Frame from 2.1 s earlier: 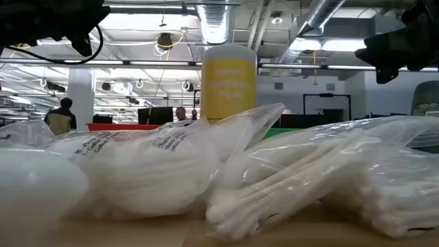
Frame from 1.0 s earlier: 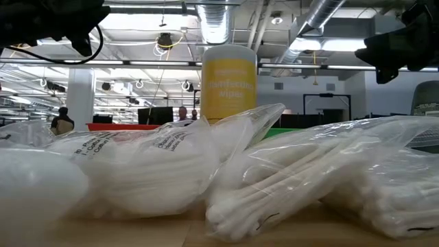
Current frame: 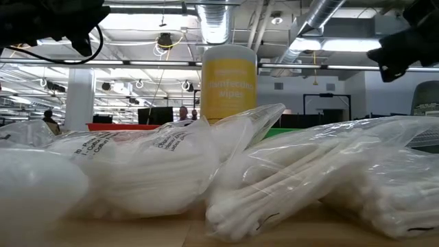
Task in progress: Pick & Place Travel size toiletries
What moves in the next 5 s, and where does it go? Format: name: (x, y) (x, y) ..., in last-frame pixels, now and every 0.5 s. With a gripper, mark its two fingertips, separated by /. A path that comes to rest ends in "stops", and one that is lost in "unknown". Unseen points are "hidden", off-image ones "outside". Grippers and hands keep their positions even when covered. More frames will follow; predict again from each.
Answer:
robot's right gripper: (378, 48)/(367, 56) (394, 47)/(376, 66) (393, 60)/(375, 76) (414, 55)/(398, 73) outside/(429, 86) outside/(434, 95) outside/(434, 105) (425, 112)/(421, 115) (429, 122)/(424, 123) (434, 133)/(430, 133) (432, 133)/(429, 132)

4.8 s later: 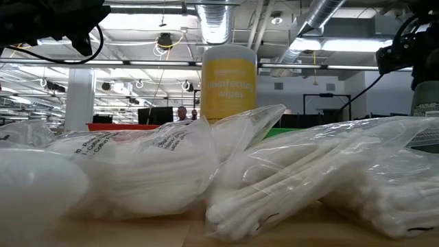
dark gray deodorant stick: hidden hidden hidden (339, 41) (318, 29) (283, 12) (263, 8) (256, 5) (250, 3) (249, 3) (236, 4)
robot's left gripper: (111, 10)/(106, 3) (111, 9)/(106, 2) (110, 5)/outside (111, 5)/outside (138, 0)/outside outside outside (245, 6)/outside (265, 11)/outside (266, 7)/outside (264, 8)/outside
robot's right gripper: (432, 133)/(429, 132) (431, 126)/(428, 126) (394, 77)/(392, 81) (352, 41)/(350, 47) (316, 17)/(313, 27) outside/(284, 4) outside/(266, 0) outside stops

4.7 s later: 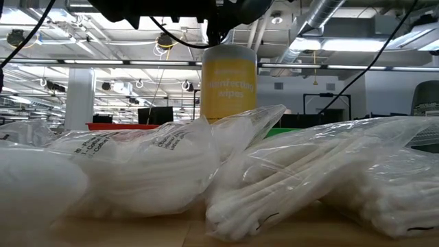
dark gray deodorant stick: (248, 3) (228, 4) (203, 15) (177, 47) (166, 85) (165, 103) hidden hidden hidden hidden hidden
robot's left gripper: (266, 7)/outside (255, 15)/outside (203, 22)/(206, 7) (172, 59)/(178, 53) (152, 98)/(161, 97) (158, 122)/(165, 121) (160, 140)/(167, 141) (163, 139)/(169, 140) (166, 112)/(174, 110) (164, 124)/(173, 123) (176, 131)/(184, 130)
robot's right gripper: outside outside outside/(274, 0) stops

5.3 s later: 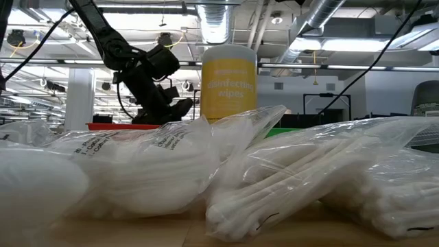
small clear plastic packet: hidden hidden hidden hidden hidden hidden hidden (188, 107) (198, 57) (213, 13) (225, 2)
robot's left gripper: (175, 137)/(184, 136) (173, 141)/(182, 139) (170, 147)/(180, 146) (168, 157)/(178, 156) (171, 157)/(173, 157) (173, 151)/(175, 150) (177, 136)/(179, 136) (184, 104)/(186, 103) (190, 59)/(191, 57) (205, 13)/(206, 10) outside
robot's right gripper: outside/(276, 0) outside/(276, 0) outside/(276, 0) outside/(276, 0) outside/(276, 0) outside/(276, 0) outside/(276, 0) outside/(276, 0) outside/(276, 1) outside outside

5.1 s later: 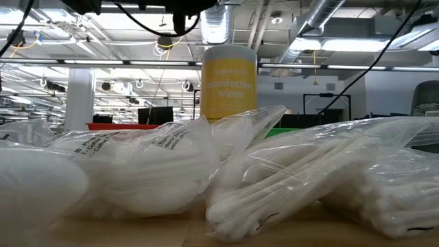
small clear plastic packet: (228, 1) (230, 2) (231, 2) (232, 2) (237, 7) (262, 25) (286, 61) (309, 101) (317, 121) (314, 127) hidden
robot's right gripper: outside outside outside outside outside (264, 11)/(262, 14) (288, 57)/(286, 59) (307, 94)/(306, 95) (311, 111)/(310, 113) (311, 116)/(309, 118) (312, 116)/(309, 118)

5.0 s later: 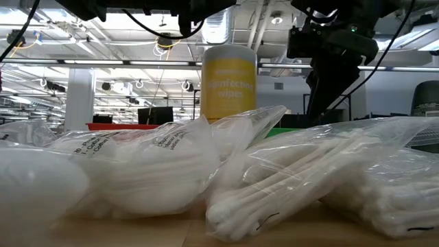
robot's right gripper: (312, 116)/(309, 118) (329, 91)/(325, 96) (371, 86)/(365, 93) (400, 87)/(394, 94) (413, 85)/(408, 93) (414, 90)/(410, 96) (420, 130)/(416, 129) (423, 132)/(418, 131) (428, 148)/(424, 146) (432, 149)/(428, 147) (436, 151)/(429, 148)

